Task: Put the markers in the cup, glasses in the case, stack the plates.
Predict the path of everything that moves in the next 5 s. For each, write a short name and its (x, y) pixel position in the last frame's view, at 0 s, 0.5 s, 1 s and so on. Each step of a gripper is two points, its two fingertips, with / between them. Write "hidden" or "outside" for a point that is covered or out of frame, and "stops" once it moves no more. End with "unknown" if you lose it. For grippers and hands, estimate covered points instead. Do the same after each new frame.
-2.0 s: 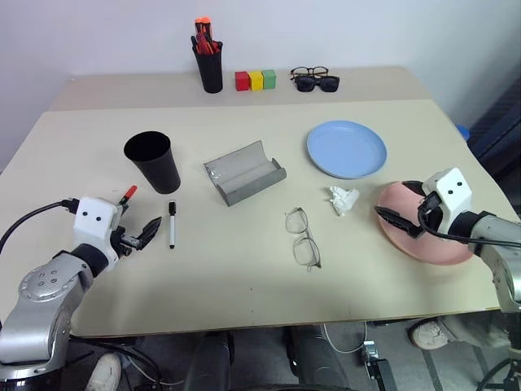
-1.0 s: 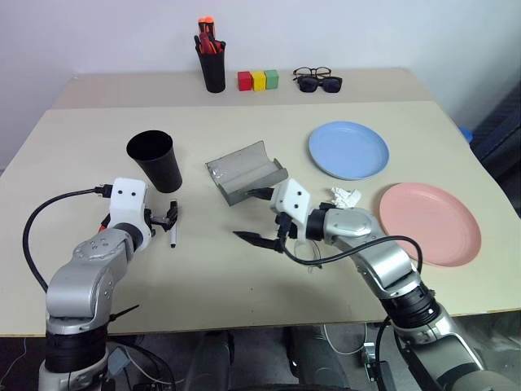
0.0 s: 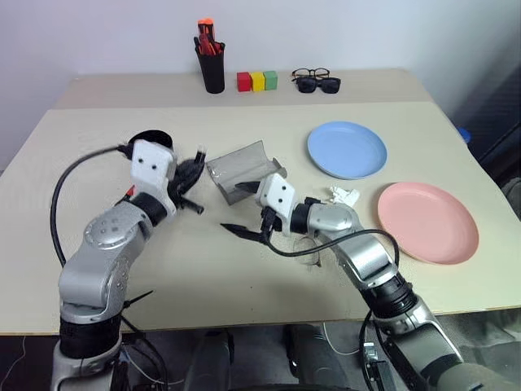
white marker with black cap: (192, 173) (143, 106) hidden (156, 160) (156, 160) (156, 160) (156, 160) (162, 163) stops
red and black marker: (113, 213) hidden hidden (113, 213) (101, 207) (83, 151) (114, 106) (152, 143) (162, 156) stops
left gripper: (198, 160)/(204, 163) (139, 85)/(147, 86) (121, 105)/(147, 108) (29, 167)/(74, 168) (69, 184)/(89, 185) (78, 146)/(85, 147) (109, 104)/(117, 104) (118, 103)/(137, 104) (160, 129)/(176, 131) (220, 172)/(228, 175) (240, 204)/(245, 208)
right gripper: (220, 224)/(234, 186) (197, 185)/(218, 147) (203, 187)/(224, 150) (199, 195)/(218, 156) (199, 202)/(217, 162) (198, 204)/(216, 164) (197, 197)/(216, 158) (197, 195)/(217, 156) (219, 198)/(238, 160) (253, 203)/(272, 167) (286, 204)/(304, 168)

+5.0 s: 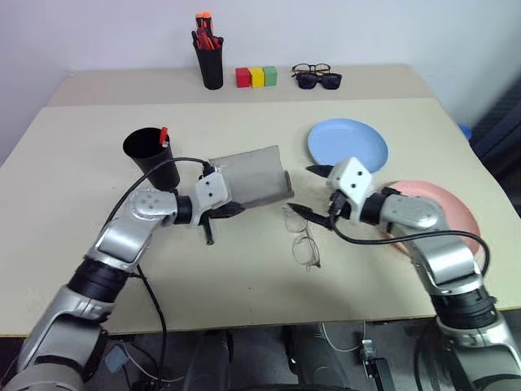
gray glasses case: (252, 179) (245, 205) (245, 205) (231, 213) (229, 213) (229, 213) (229, 214) (228, 218) (221, 230) (217, 242) (217, 242)
wire-frame glasses: (304, 238) (304, 238) (304, 238) (281, 212) (240, 190) (232, 211) (231, 220) (228, 222) (226, 222) hidden hidden
blue plate: (347, 149) (347, 149) (347, 149) (347, 149) (347, 149) (347, 149) (347, 149) (347, 149) (347, 149) (346, 148) (356, 139)
left gripper: (240, 204)/(245, 208) (234, 210)/(236, 236) (221, 202)/(228, 227) (197, 199)/(211, 220) (180, 191)/(194, 207) (182, 185)/(191, 193) (218, 176)/(221, 180) (246, 180)/(248, 184) (230, 202)/(233, 206) (224, 206)/(227, 210) (232, 186)/(236, 189)
right gripper: (286, 204)/(304, 168) (309, 239)/(328, 215) (300, 234)/(314, 224) (283, 209)/(286, 205) (241, 187)/(245, 178) (226, 206)/(236, 184) (246, 218)/(259, 189) (287, 231)/(301, 203) (287, 218)/(302, 191) (303, 191)/(319, 172) (337, 166)/(349, 157)

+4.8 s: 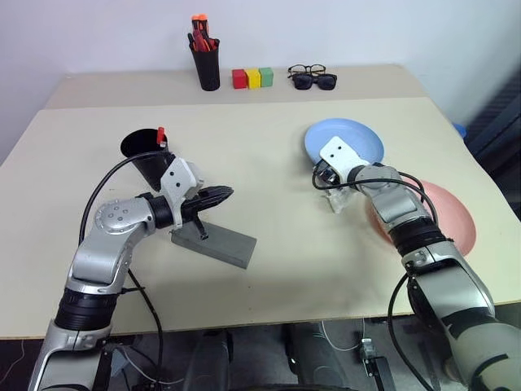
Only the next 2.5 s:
blue plate: (344, 147) (373, 127) (421, 204) (432, 217) stops
crumpled white tissue: (344, 200) (344, 200) (344, 200) (346, 198) (374, 182) (421, 227)
left gripper: (230, 188)/(234, 191) (235, 183)/(239, 187) (256, 181)/(259, 184) (252, 178)/(255, 181) (243, 178)/(246, 182) (243, 178)/(245, 182)
right gripper: (324, 169)/(342, 158) (357, 160)/(361, 155) (401, 220)/(405, 214) (344, 211)/(360, 201) (370, 191)/(378, 186) (408, 209)/(435, 204)

